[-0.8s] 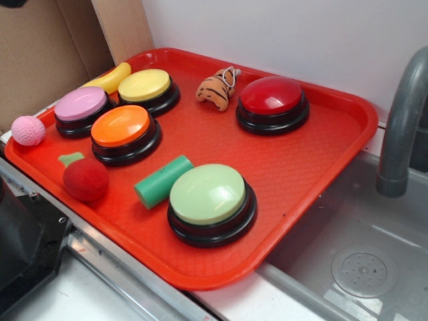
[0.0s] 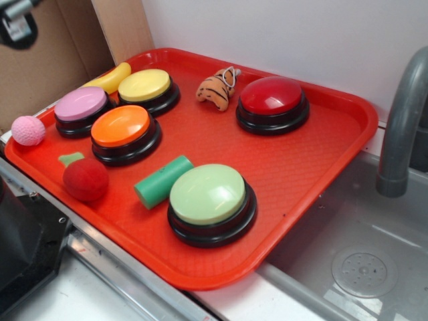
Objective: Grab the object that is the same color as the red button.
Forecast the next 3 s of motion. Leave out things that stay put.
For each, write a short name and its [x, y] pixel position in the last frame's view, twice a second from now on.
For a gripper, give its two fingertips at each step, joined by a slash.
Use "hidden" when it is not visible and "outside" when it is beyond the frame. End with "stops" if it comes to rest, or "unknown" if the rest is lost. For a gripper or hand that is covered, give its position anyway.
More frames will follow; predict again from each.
red plush fruit with green stem: [85, 178] [86, 180] [87, 181] [87, 183] [89, 185] [85, 175] [84, 136]
robot's right gripper: outside/[30, 49] [32, 94]/[64, 111] [63, 141]/[93, 161] [81, 171]/[111, 190] [84, 182]/[114, 195] [83, 182]/[111, 195] [81, 136]/[108, 147]

